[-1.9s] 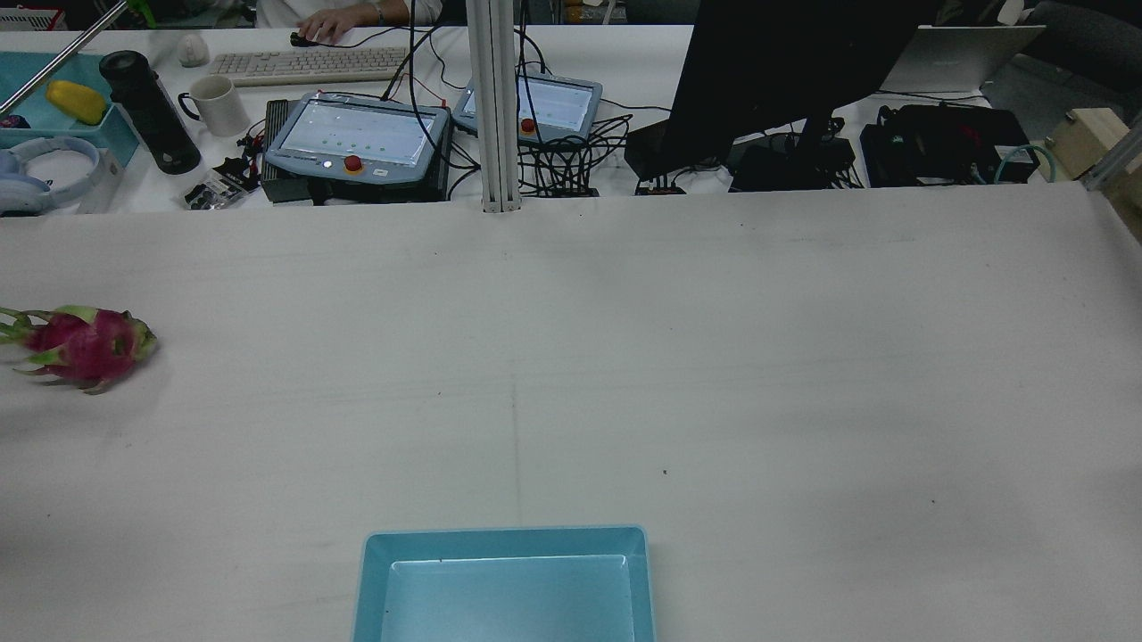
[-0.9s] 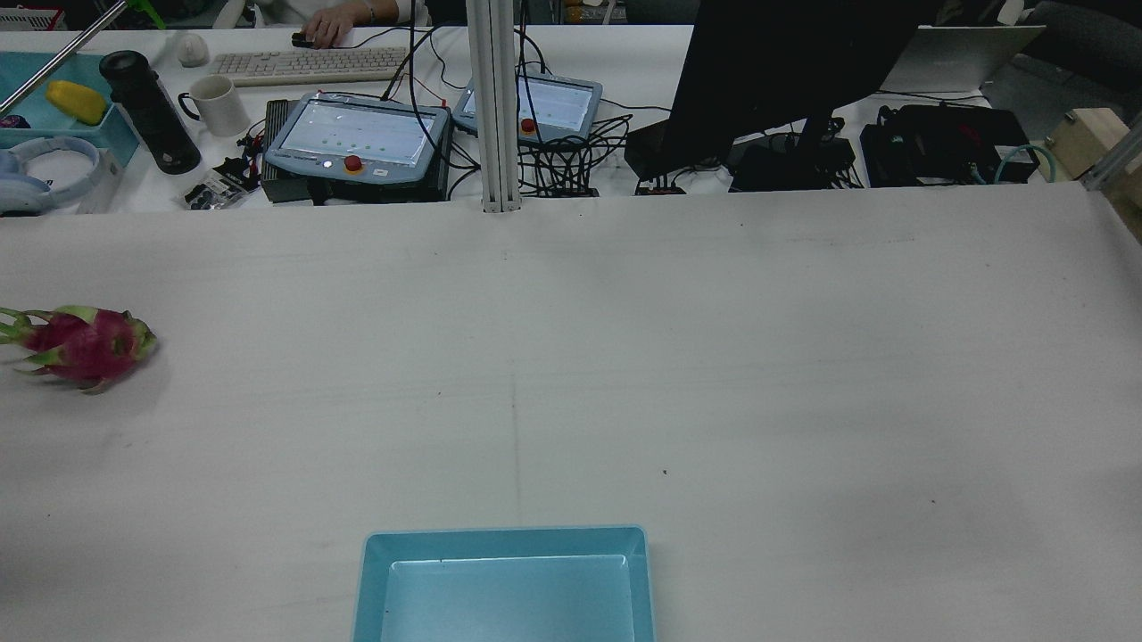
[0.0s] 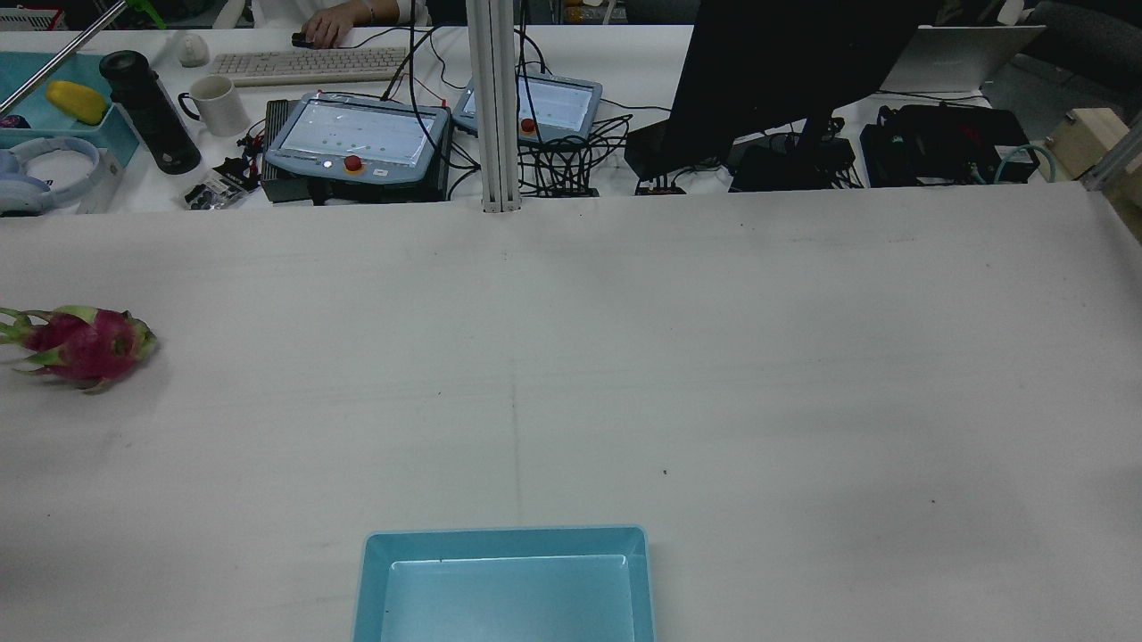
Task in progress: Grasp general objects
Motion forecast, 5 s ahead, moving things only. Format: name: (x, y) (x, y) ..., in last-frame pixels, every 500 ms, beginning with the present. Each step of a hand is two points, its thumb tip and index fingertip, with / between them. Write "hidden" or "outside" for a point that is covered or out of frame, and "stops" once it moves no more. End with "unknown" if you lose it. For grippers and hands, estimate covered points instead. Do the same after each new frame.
left hand (white five-fingered robot hand): outside outside outside outside (97, 322)/(119, 162) (141, 365)/(152, 225) (146, 377)/(142, 253) (147, 376)/(131, 257) (146, 378)/(127, 262) (141, 381)/(120, 266) (136, 383)/(112, 271)

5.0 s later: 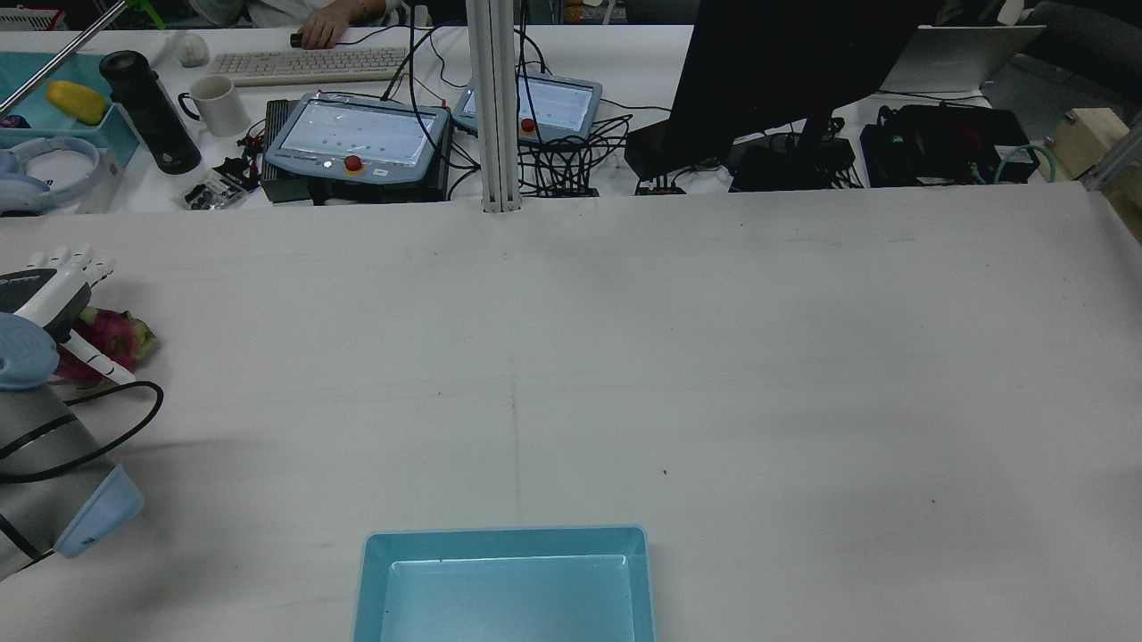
pink dragon fruit: (82, 346) (82, 346) (82, 346) (82, 345) (85, 326) (92, 278) (127, 219) (202, 142) (329, 130) (432, 187) (510, 310)
left hand (white five-fingered robot hand): (136, 383)/(112, 271) (135, 388)/(113, 285) (132, 389)/(111, 302) (134, 379)/(104, 311) (141, 345)/(103, 293) (150, 292)/(108, 237) (185, 233)/(144, 170) (258, 165)/(227, 85) (368, 169)/(359, 80) (453, 239)/(474, 150) (516, 369)/(560, 287)

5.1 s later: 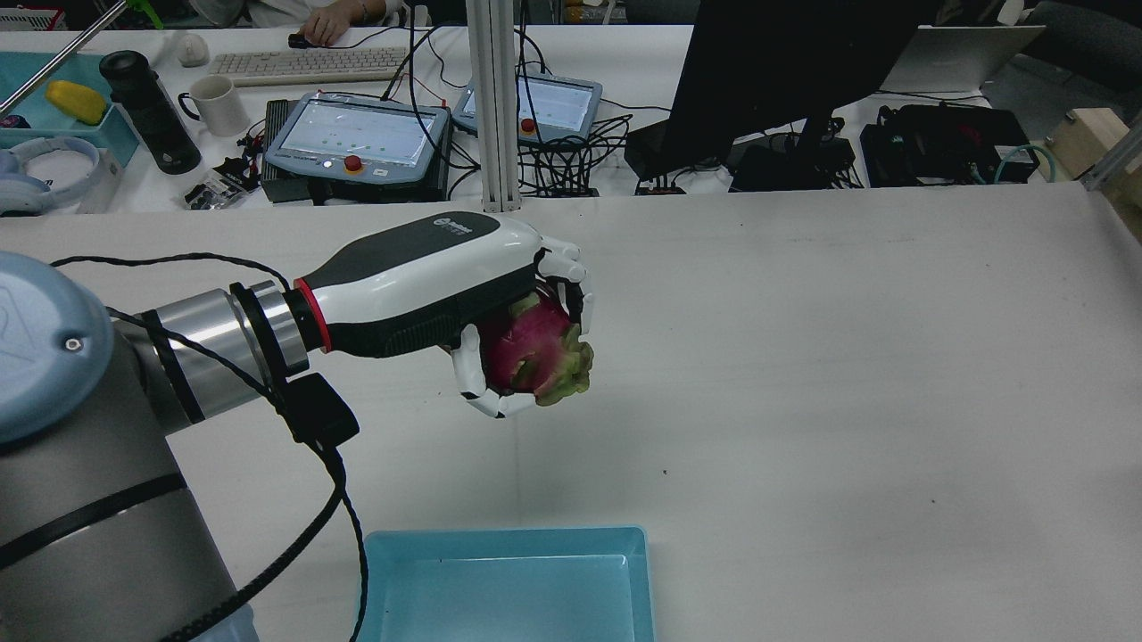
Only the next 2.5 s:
pink dragon fruit: (526, 341) (560, 430) (593, 520) (595, 573) (488, 621) (464, 601)
left hand (white five-fingered robot hand): (530, 401)/(578, 321) (557, 495)/(616, 420) (584, 588)/(655, 520) (552, 640)/(686, 555) (542, 640)/(667, 536) (475, 457)/(560, 347)

